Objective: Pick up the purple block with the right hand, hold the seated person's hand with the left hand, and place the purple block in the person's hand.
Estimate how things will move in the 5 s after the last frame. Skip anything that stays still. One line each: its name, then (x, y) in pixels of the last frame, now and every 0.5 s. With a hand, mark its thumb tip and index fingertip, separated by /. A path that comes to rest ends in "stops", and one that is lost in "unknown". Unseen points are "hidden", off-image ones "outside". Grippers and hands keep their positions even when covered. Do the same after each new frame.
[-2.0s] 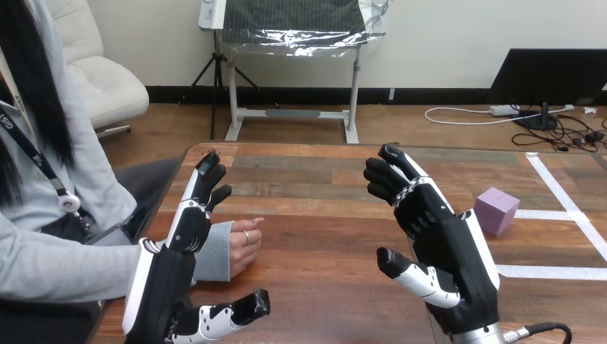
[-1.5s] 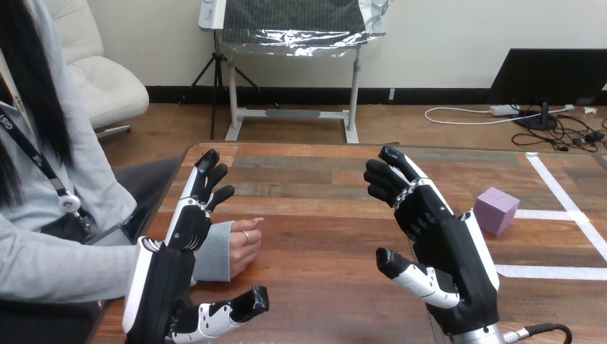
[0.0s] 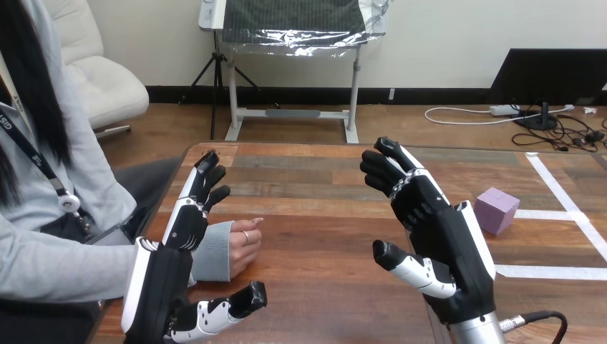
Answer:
right robot hand: (377, 246)/(378, 141) (375, 246)/(377, 140) (374, 246)/(377, 140) (375, 240)/(382, 137) (385, 220)/(397, 123) (406, 177)/(428, 95) (432, 142)/(466, 73) (454, 118)/(498, 60) (461, 108)/(510, 53) (456, 117)/(504, 64) (458, 131)/(504, 85)

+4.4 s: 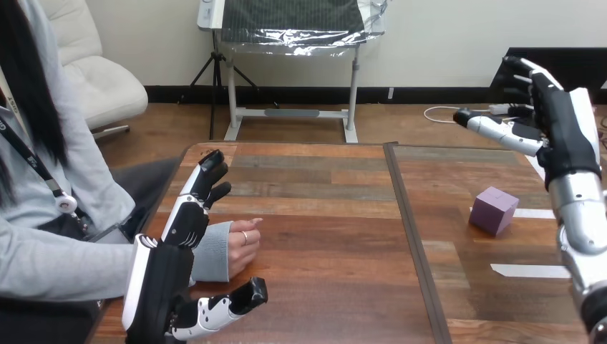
purple block: (495, 211) (495, 211) (495, 211) (495, 211) (495, 211) (495, 211) (501, 213) (501, 210) (500, 212) (495, 212) (478, 215)
left robot hand: (262, 288)/(218, 152) (268, 292)/(220, 153) (270, 296)/(224, 155) (267, 299)/(221, 159) (265, 302)/(218, 162) (262, 304)/(215, 166) (250, 314)/(208, 179) (248, 315)/(205, 177) (251, 315)/(209, 178) (253, 315)/(211, 178) (258, 311)/(213, 174)
right robot hand: (455, 115)/(505, 60) (458, 126)/(504, 80) (456, 151)/(504, 107) (457, 170)/(504, 127) (457, 188)/(504, 146) (458, 207)/(504, 165) (456, 217)/(502, 173) (451, 218)/(499, 177) (451, 214)/(500, 174) (449, 212)/(495, 172) (442, 214)/(481, 169)

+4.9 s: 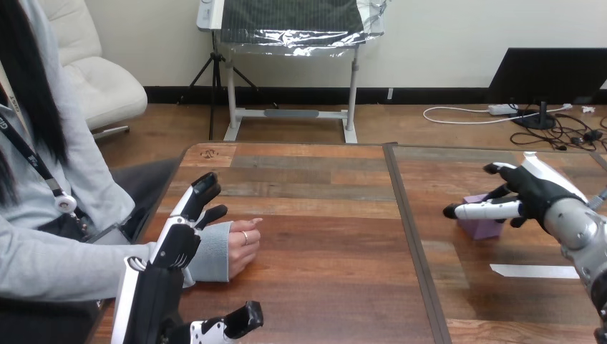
purple block: (480, 217) (469, 210) (466, 210) (462, 211) (457, 213) (452, 214) stops
left robot hand: (257, 312)/(212, 175) (260, 306)/(214, 168) (263, 306)/(216, 167) (264, 305)/(216, 166) (264, 304)/(217, 165) (266, 303)/(219, 163) (268, 300)/(221, 159) (269, 299)/(224, 158) stops
right robot hand: (444, 212)/(485, 168) (435, 222)/(466, 174) (435, 227)/(459, 177) (435, 231)/(453, 180) (435, 234)/(448, 182) (436, 238)/(441, 184) (437, 242)/(435, 186) (443, 242)/(437, 185) (451, 245)/(439, 185) (457, 239)/(441, 178) (460, 208)/(449, 144)

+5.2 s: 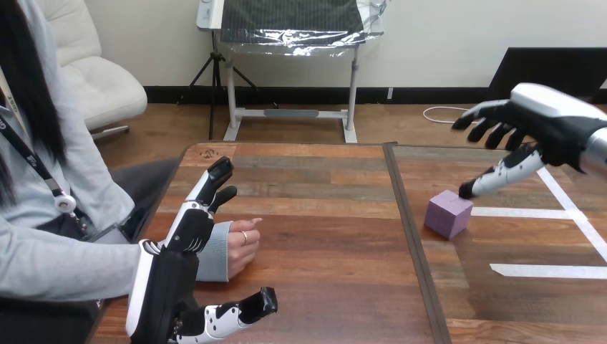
left robot hand: (271, 297)/(228, 160) (271, 297)/(229, 160) (271, 299)/(229, 161) (271, 299)/(230, 163) (273, 301)/(231, 163) (274, 303)/(230, 165) (275, 308)/(230, 168) (274, 313)/(227, 171) (275, 319)/(227, 174) (273, 328)/(226, 180) (265, 333)/(222, 185)
right robot hand: (462, 193)/(453, 126) (461, 180)/(468, 115) (444, 185)/(465, 131) (427, 196)/(456, 148) (418, 200)/(455, 154) (412, 202)/(452, 156) (412, 203)/(454, 157) (414, 203)/(457, 159) (417, 206)/(459, 163) (422, 220)/(460, 179) (430, 251)/(458, 215)

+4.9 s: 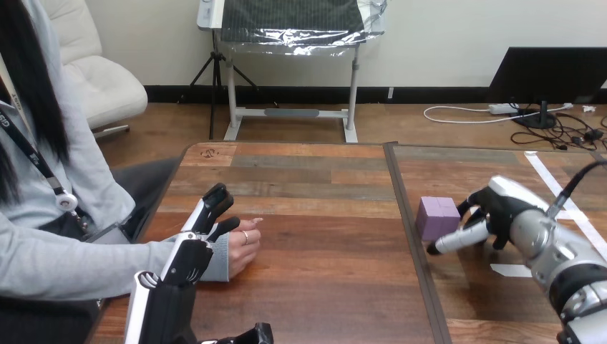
right robot hand: (428, 250)/(458, 213) (437, 258)/(459, 221) (443, 262)/(459, 227) (444, 261)/(459, 228) (444, 261)/(460, 224) (445, 260)/(461, 220) (437, 253)/(461, 214) (433, 248)/(463, 205) (427, 248)/(458, 196) (418, 246)/(451, 189) (413, 243)/(446, 185)

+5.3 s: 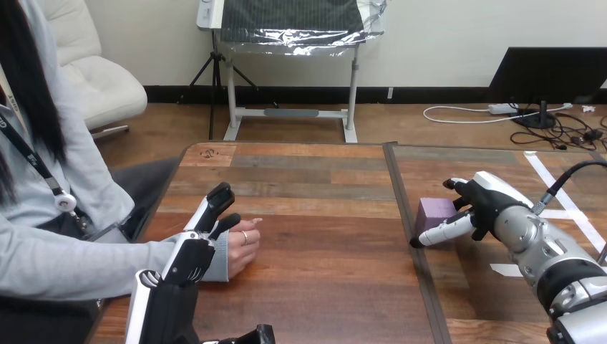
purple block: (436, 220) (444, 239) (452, 258) stops
right robot hand: (412, 242)/(444, 183) (410, 239)/(441, 179) (408, 235)/(438, 174) (408, 233)/(436, 173) (408, 232)/(435, 176) (405, 228)/(435, 176) (401, 221)/(434, 172) (399, 217)/(433, 168) (402, 214)/(435, 166) (405, 215)/(437, 166) (409, 216)/(439, 167)

